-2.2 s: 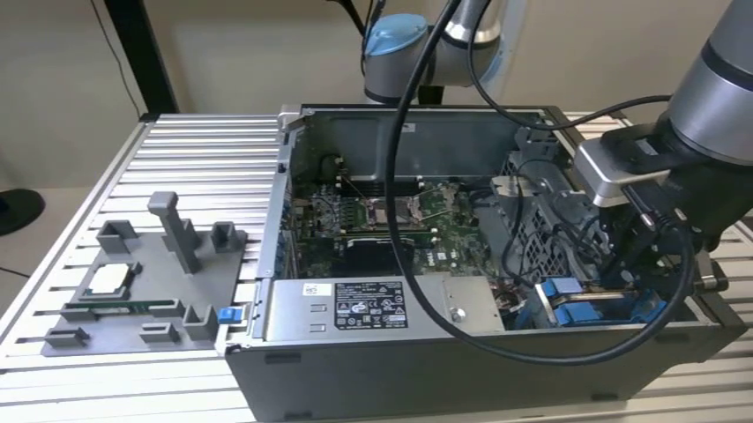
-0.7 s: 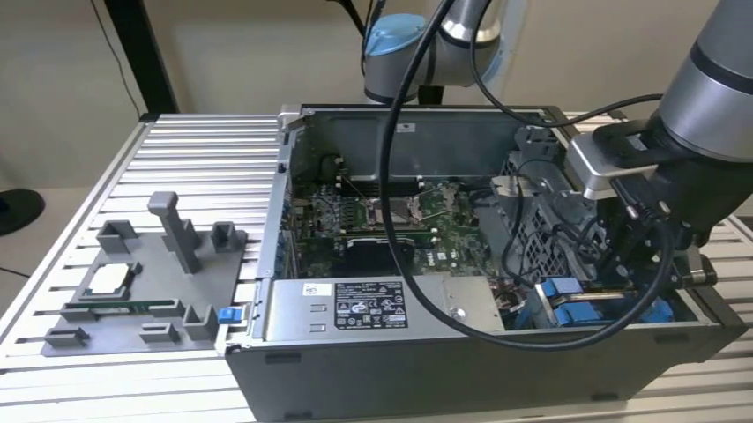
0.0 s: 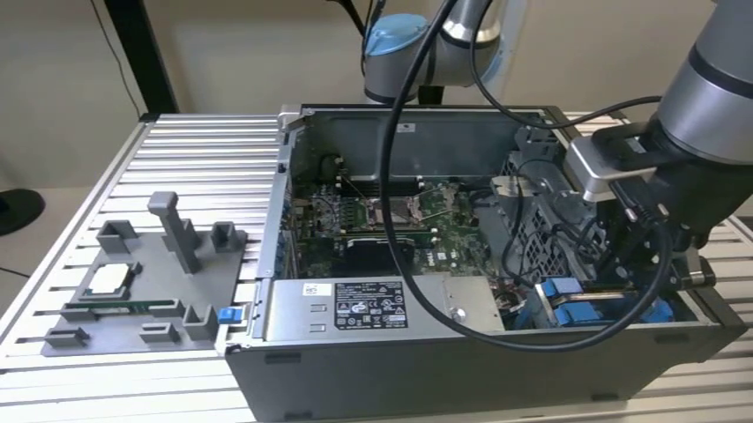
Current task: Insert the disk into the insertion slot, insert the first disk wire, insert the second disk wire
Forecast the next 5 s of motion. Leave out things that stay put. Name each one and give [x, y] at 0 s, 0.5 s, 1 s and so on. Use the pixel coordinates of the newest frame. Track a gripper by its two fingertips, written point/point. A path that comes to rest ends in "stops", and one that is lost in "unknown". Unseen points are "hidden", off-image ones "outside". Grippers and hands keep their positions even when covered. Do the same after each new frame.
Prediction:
gripper: [607, 272]/[607, 272] [607, 273]/[607, 273] [607, 273]/[607, 273] [606, 273]/[606, 273] [606, 273]/[606, 273] [606, 272]/[606, 272] [605, 273]/[605, 273] [604, 274]/[604, 274] [602, 277]/[602, 277] [588, 236]/[627, 309] [596, 223]/[638, 297]

